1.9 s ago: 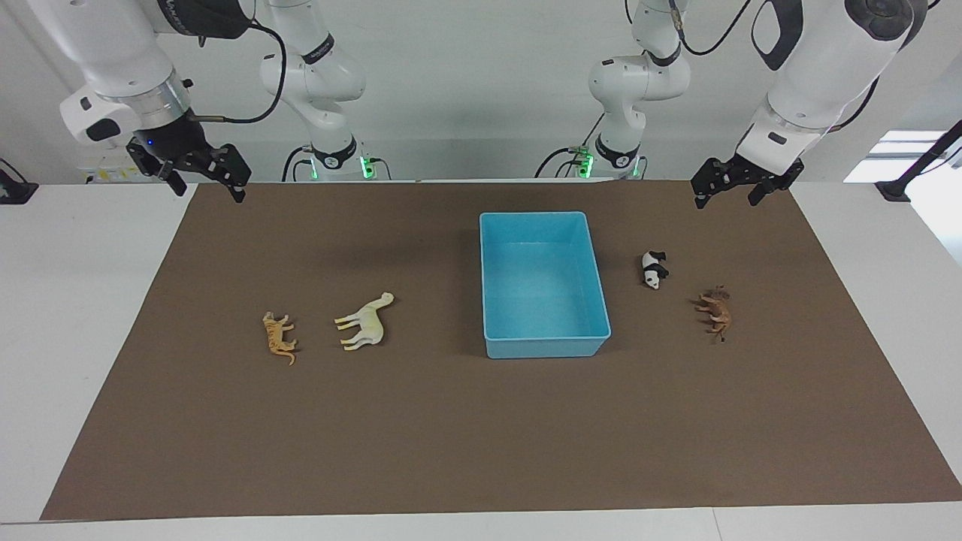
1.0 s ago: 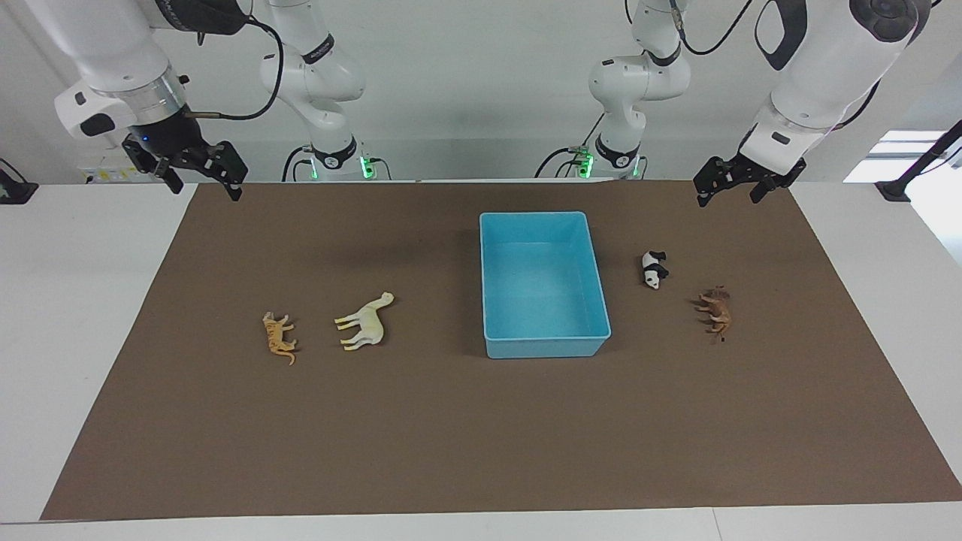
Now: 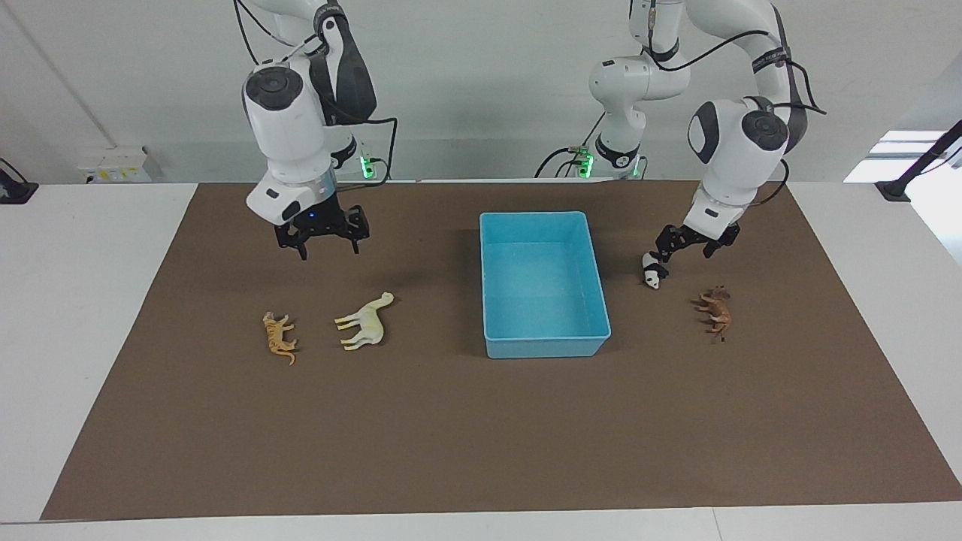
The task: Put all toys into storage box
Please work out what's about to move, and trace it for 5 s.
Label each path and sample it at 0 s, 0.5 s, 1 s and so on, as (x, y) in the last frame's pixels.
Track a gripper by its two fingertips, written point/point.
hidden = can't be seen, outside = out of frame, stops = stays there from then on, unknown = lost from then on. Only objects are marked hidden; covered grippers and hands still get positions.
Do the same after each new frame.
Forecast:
cream toy horse: (365, 322) (365, 322) (365, 322) (365, 322) (365, 324) (353, 331) (323, 313) (297, 266) (313, 253) (473, 240) (524, 272)
black and white toy panda: (654, 269) (654, 269) (654, 269) (654, 269) (654, 270) (654, 271) (613, 269) (552, 283) (541, 287) stops
robot's left gripper: (668, 258)/(707, 253) (650, 271)/(687, 267) (643, 269)/(679, 265) (637, 266)/(672, 263) (641, 265)/(662, 263) (645, 271)/(666, 268) (604, 260)/(626, 254) (542, 270)/(572, 261) (647, 285)/(687, 275) (734, 307)/(776, 298) (727, 312)/(767, 304)
robot's right gripper: (305, 256)/(353, 250) (334, 297)/(377, 289) (343, 321)/(384, 310) (349, 329)/(389, 318) (359, 331)/(382, 325) (356, 336)/(374, 330) (317, 320)/(339, 315) (289, 262)/(313, 259) (332, 250)/(355, 247) (500, 236)/(520, 233) (525, 266)/(546, 264)

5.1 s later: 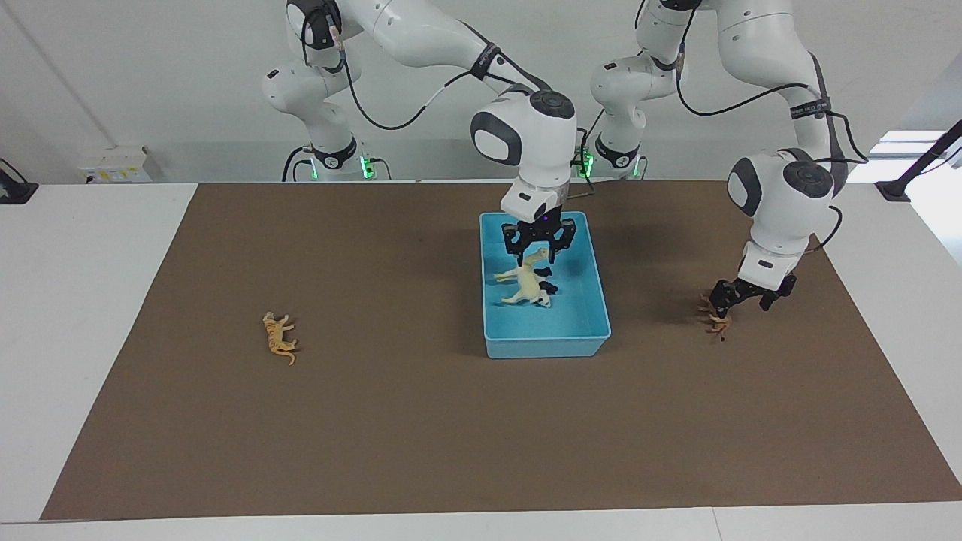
orange toy tiger: (278, 337) (278, 337) (278, 337) (278, 337) (278, 337) (279, 342) (276, 345) (323, 330) (399, 308) (478, 284) (528, 261)
brown toy lion: (716, 311) (710, 309) (698, 303) (687, 315) (669, 313) (600, 304) (556, 322) (547, 328) stops
robot's left gripper: (725, 314)/(765, 306) (708, 328)/(746, 321) (713, 328)/(729, 325) (716, 325)/(722, 323) (702, 317)/(705, 316) (646, 305)/(649, 303) (594, 288)/(615, 274) (684, 210)/(725, 195) (688, 198)/(733, 189) (703, 206)/(748, 199) (699, 207)/(745, 200)
robot's right gripper: (521, 266)/(549, 263) (475, 262)/(522, 263) (326, 316)/(378, 310) (266, 335)/(312, 327) (254, 337)/(299, 328) (258, 348)/(301, 338) (264, 348)/(290, 342) (297, 339)/(325, 333) (479, 272)/(507, 269) (521, 277)/(547, 274) (493, 274)/(538, 274)

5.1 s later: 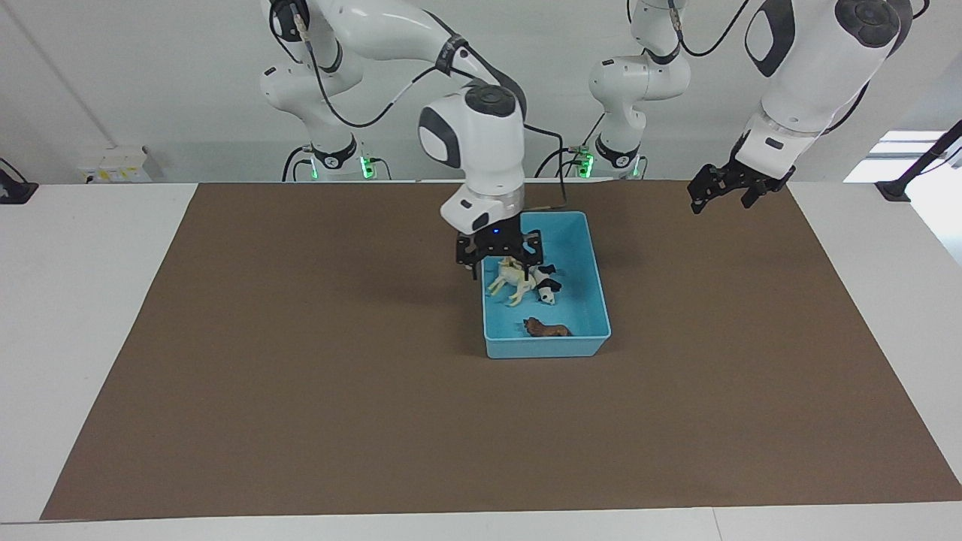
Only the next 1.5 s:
robot's right gripper: (471, 280)/(518, 281) (303, 300)/(358, 302) (220, 219)/(277, 221) (199, 187)/(255, 191)

